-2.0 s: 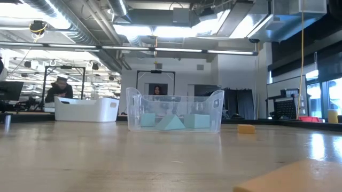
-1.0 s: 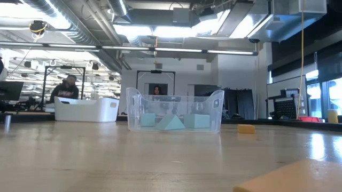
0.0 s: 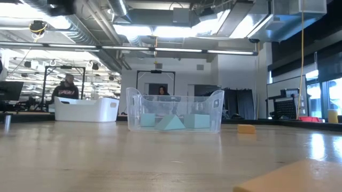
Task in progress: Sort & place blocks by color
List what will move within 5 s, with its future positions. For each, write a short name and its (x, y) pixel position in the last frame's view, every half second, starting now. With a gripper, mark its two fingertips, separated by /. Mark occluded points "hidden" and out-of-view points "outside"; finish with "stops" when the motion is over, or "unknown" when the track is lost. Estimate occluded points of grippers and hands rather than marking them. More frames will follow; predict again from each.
robot's left gripper: (71, 8)/outside outside outside outside outside outside outside outside outside outside outside

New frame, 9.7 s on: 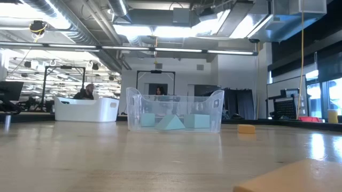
robot's left gripper: outside outside outside outside outside outside (46, 28)/(48, 16) outside outside outside outside

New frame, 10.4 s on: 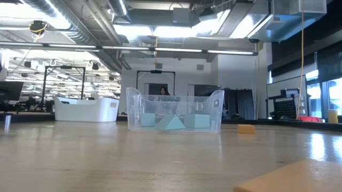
robot's right gripper: outside outside outside outside outside outside (232, 24)/(246, 31) (237, 87)/(253, 88) (238, 115)/(254, 118) (236, 116)/(253, 118) (233, 115)/(249, 118)

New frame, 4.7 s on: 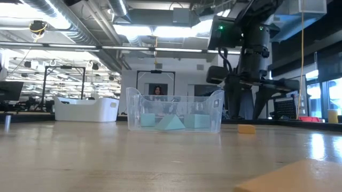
small orange block: (246, 129) (246, 129) (248, 129) (246, 124) (228, 97) (210, 70) (186, 40) (160, 15) (156, 10) (155, 10) (155, 13)
clear plastic bin: (175, 112) (175, 112) (175, 112) (176, 112) (178, 112) (180, 112) stops
teal triangular block: (170, 123) (170, 123) (171, 123) (171, 123) (174, 123) (176, 123) stops
robot's left gripper: outside outside outside outside outside outside (107, 15)/(111, 0) (135, 7)/outside (150, 13)/outside (153, 10)/(155, 3) (154, 11)/(155, 8)
robot's right gripper: (236, 115)/(253, 118) (233, 115)/(249, 118) (238, 123)/(255, 126) (241, 132)/(257, 134) (243, 129)/(254, 130) (234, 95)/(243, 95) (185, 40)/(189, 40) (159, 17)/(163, 17) (156, 11)/(159, 11) stops

